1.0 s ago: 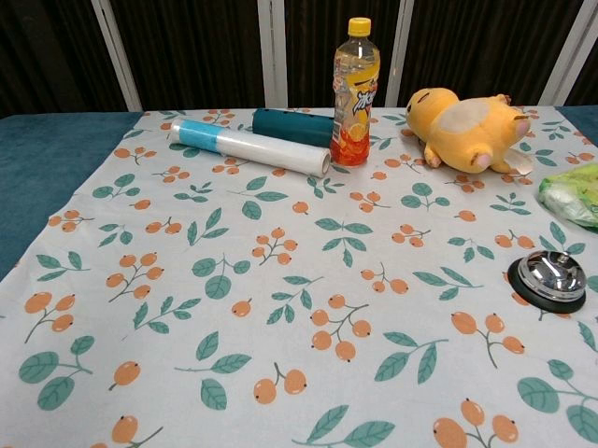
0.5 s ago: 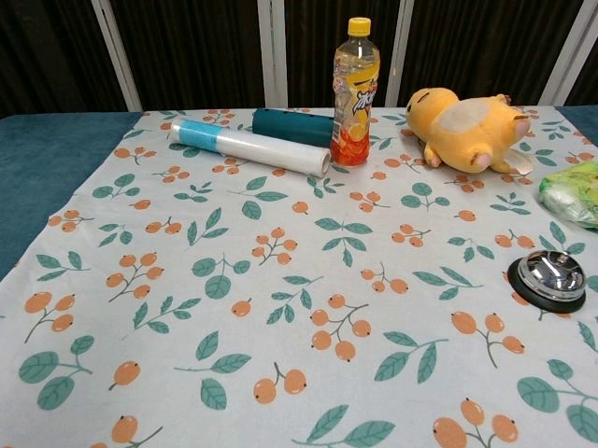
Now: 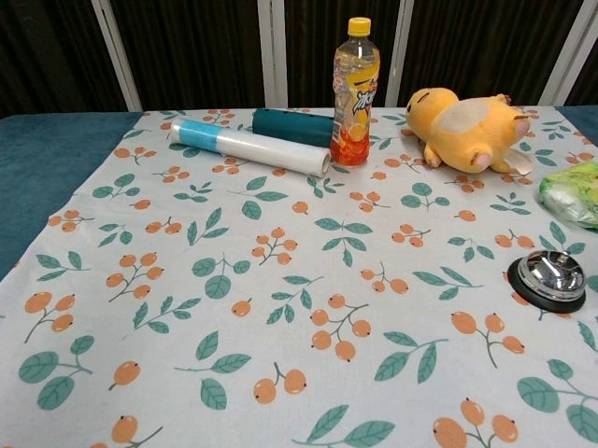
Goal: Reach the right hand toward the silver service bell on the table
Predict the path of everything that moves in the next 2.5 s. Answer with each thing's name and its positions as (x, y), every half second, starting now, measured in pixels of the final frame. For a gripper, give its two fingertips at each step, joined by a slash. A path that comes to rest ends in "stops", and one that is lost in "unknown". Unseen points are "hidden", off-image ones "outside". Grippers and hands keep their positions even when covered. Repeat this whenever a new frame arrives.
orange robot gripper: outside (549, 229)/(559, 220) (552, 237)/(562, 229) (552, 244)/(561, 236) (553, 251)/(563, 245) outside

